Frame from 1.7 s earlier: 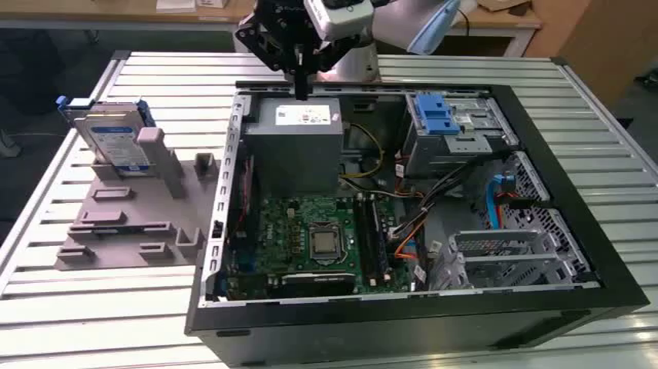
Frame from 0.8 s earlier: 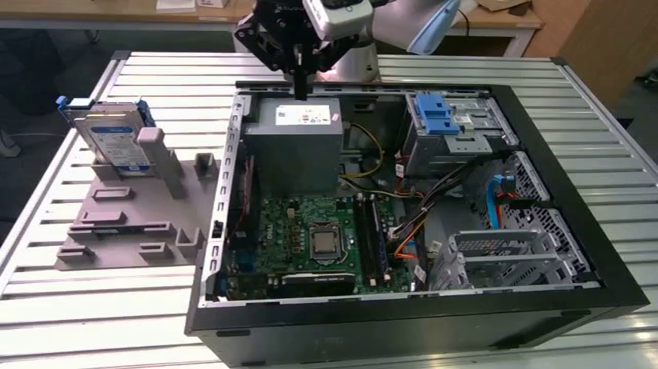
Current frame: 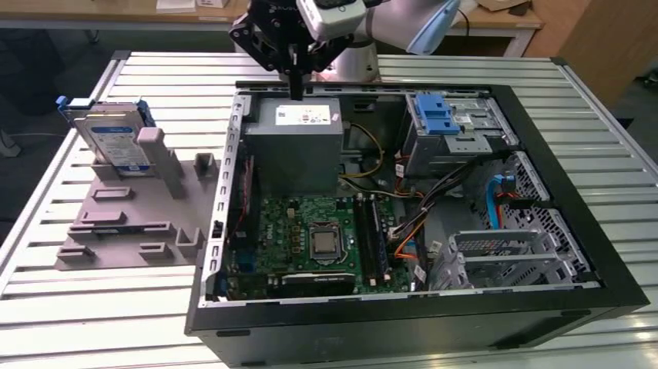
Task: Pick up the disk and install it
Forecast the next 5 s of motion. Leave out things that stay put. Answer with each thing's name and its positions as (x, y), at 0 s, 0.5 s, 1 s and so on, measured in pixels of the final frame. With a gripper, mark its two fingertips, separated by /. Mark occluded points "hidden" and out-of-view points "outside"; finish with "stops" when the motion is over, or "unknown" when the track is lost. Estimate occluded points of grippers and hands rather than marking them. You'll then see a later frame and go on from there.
black robot gripper: (294, 98)/(300, 98) (292, 99)/(298, 99) (290, 99)/(296, 99) (288, 99)/(294, 99) (287, 99)/(293, 99) (286, 99)/(292, 99) (285, 99)/(291, 99) (283, 99)/(289, 99) (282, 99)/(288, 99) (277, 98)/(283, 98) (271, 97)/(278, 97)

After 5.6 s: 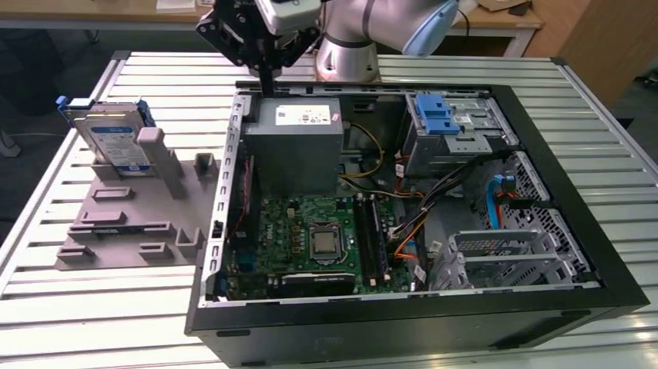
black robot gripper: (265, 96)/(271, 96) (260, 95)/(267, 95) (256, 94)/(262, 94) (251, 93)/(257, 93) (246, 92)/(252, 92) (242, 92)/(249, 92) (240, 92)/(246, 92) (237, 90)/(243, 90) (233, 89)/(239, 89) (229, 88)/(235, 88) (225, 88)/(231, 88)

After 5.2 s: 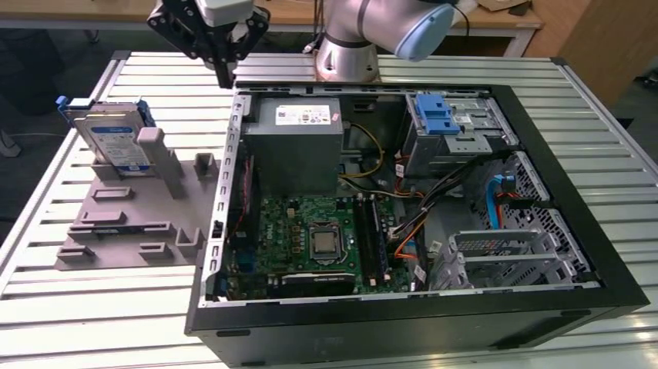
black robot gripper: (223, 87)/(229, 87) (216, 86)/(222, 86) (209, 86)/(215, 86) (201, 85)/(207, 85) (197, 85)/(203, 85) (194, 85)/(201, 85) (185, 85)/(191, 85) (174, 85)/(180, 85) (163, 84)/(170, 84) (156, 84)/(162, 84) (151, 84)/(157, 84)

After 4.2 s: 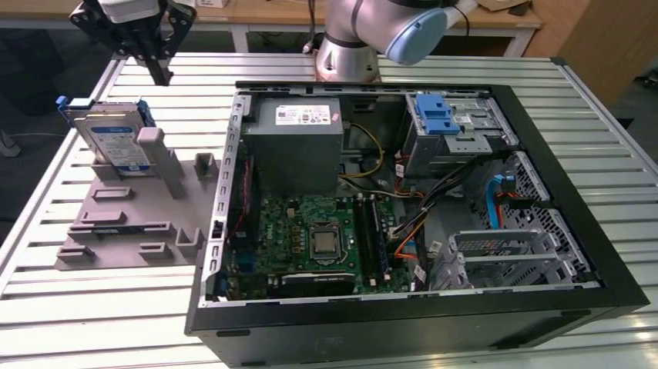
black robot gripper: (159, 84)/(166, 84) (154, 84)/(160, 84) (149, 85)/(155, 85) (144, 85)/(150, 85) (139, 85)/(145, 85) (133, 86)/(139, 87) (126, 87)/(132, 88) (120, 88)/(126, 89) (113, 89)/(119, 90) stops

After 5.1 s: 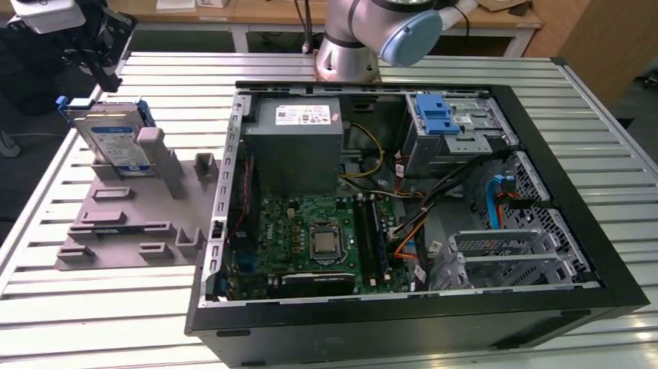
black robot gripper: (108, 90)/(114, 90) (103, 90)/(110, 91) (98, 90)/(104, 91) (91, 89)/(97, 90) (83, 91)/(89, 92) (76, 92)/(82, 93) (71, 93)/(77, 94) (66, 94)/(72, 95) stops

